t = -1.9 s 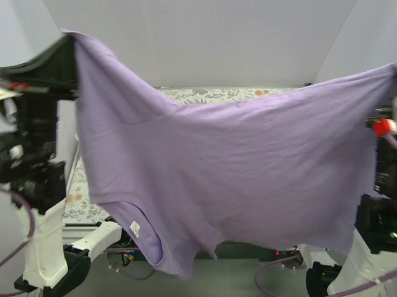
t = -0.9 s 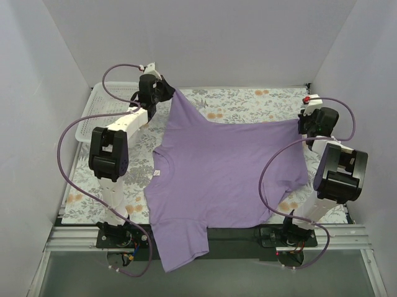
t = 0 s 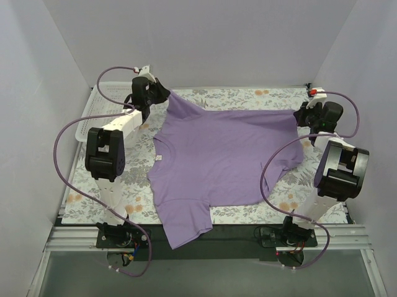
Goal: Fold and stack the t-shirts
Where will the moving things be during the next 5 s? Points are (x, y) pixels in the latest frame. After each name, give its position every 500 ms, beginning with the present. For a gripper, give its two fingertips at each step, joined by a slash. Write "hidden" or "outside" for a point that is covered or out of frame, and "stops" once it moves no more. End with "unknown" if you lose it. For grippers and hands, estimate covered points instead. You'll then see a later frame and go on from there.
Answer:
purple t-shirt: (220, 160) (219, 166) (219, 169) (219, 171) stops
robot's left gripper: (170, 92)/(170, 92) (166, 96)/(166, 96) (165, 109)/(165, 109) (167, 121)/(167, 121) (167, 133)/(167, 133) (166, 139)/(166, 139) (168, 146)/(168, 146) (152, 152)/(165, 150) (156, 141)/(164, 137) (163, 132)/(168, 130) (162, 131)/(162, 131)
robot's right gripper: (295, 112)/(295, 112) (301, 122)/(301, 122) (300, 126)/(300, 126) (300, 127)/(300, 127) (298, 139)/(315, 139) (292, 147)/(308, 144) (291, 150)/(306, 147) (291, 151)/(306, 147) (286, 155)/(299, 151) stops

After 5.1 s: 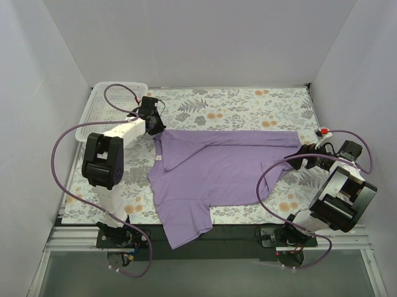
robot's left gripper: (161, 131)/(161, 131) (153, 134)/(155, 133) (162, 127)/(168, 124) (193, 137)/(199, 138) (190, 134)/(197, 136) (186, 139)/(192, 140) (188, 144)/(190, 144) (189, 147)/(189, 147) (192, 157)/(192, 157) (197, 157)/(197, 157) (198, 161)/(201, 161)

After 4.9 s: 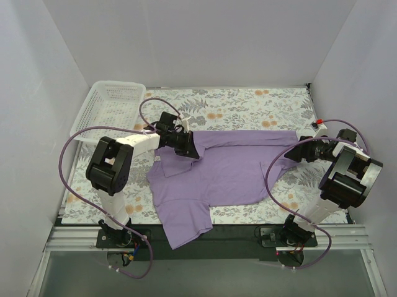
robot's left gripper: (199, 158)/(200, 158) (182, 156)/(191, 158) (163, 149)/(176, 151) (163, 149)/(176, 152) (163, 149)/(176, 152) (163, 149)/(176, 152) (163, 150)/(176, 152) (163, 149)/(176, 152) (163, 149)/(176, 151) (163, 149)/(176, 151) (170, 156)/(180, 156)
robot's right gripper: (285, 154)/(295, 153) (290, 141)/(299, 142) (290, 134)/(297, 136) (290, 135)/(295, 136) (292, 139)/(292, 139) (297, 141)/(297, 141) (298, 144)/(299, 144) (281, 149)/(291, 144) (260, 160)/(267, 154) (259, 166)/(266, 161) (263, 161)/(263, 161)

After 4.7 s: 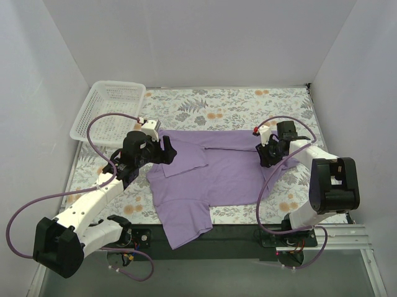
purple t-shirt: (216, 173) (216, 173) (216, 173) (216, 173) (216, 173) (216, 173) (216, 171) (218, 166) (220, 161) (223, 157) (224, 156)
robot's left gripper: (163, 149)/(176, 151) (174, 163)/(182, 161) (179, 216)/(183, 215) (171, 250)/(176, 253) (171, 244)/(176, 247) (172, 246)/(173, 247) (180, 235)/(180, 235) (177, 188)/(177, 188) (171, 172)/(171, 172) (168, 160)/(168, 160) (168, 156)/(168, 156)
robot's right gripper: (261, 164)/(265, 161) (262, 160)/(262, 160) (264, 157)/(264, 157) (263, 157)/(263, 157) (263, 157)/(263, 157) (263, 157)/(263, 157) (269, 151)/(269, 151) (283, 148)/(283, 148) (292, 146)/(292, 146) (297, 143)/(297, 143) (307, 152)/(307, 152)

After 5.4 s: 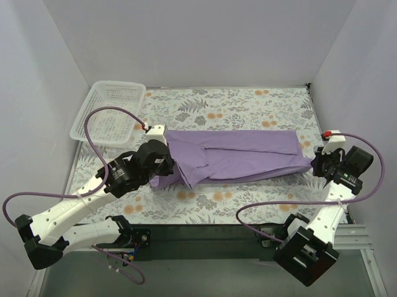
robot's left gripper: (174, 161)/(174, 161) (173, 163)/(173, 163) (165, 164)/(165, 164) (172, 170)/(172, 170) (174, 158)/(174, 158) (169, 144)/(169, 144) (170, 140)/(170, 140) (170, 139)/(170, 139) (171, 138)/(171, 138) (176, 130)/(176, 130) (180, 129)/(180, 129)
robot's right gripper: (312, 161)/(312, 161) (304, 173)/(304, 173) (307, 173)/(307, 173) (304, 178)/(304, 178) (303, 173)/(303, 173) (305, 167)/(305, 167) (305, 166)/(305, 166) (305, 161)/(305, 161) (303, 157)/(303, 157) (298, 150)/(313, 149) (293, 151)/(308, 150)

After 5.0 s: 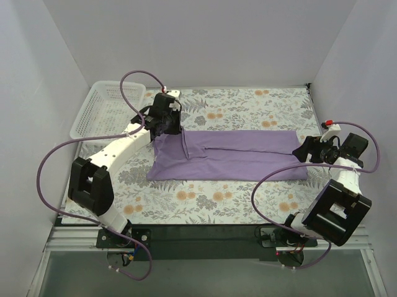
robot's left gripper: (180, 129)/(180, 129) (182, 128)/(182, 128) (180, 125)/(186, 125) (153, 121)/(174, 120) (134, 154)/(154, 151) (132, 153)/(153, 149) stops
robot's right gripper: (293, 151)/(308, 150) (292, 150)/(307, 149) (291, 151)/(305, 150) (255, 160)/(263, 149) (189, 163)/(192, 148) (189, 159)/(192, 148) (193, 153)/(193, 152) (188, 157)/(190, 151) (188, 159)/(190, 150) (190, 156)/(190, 154) (201, 143)/(202, 142)

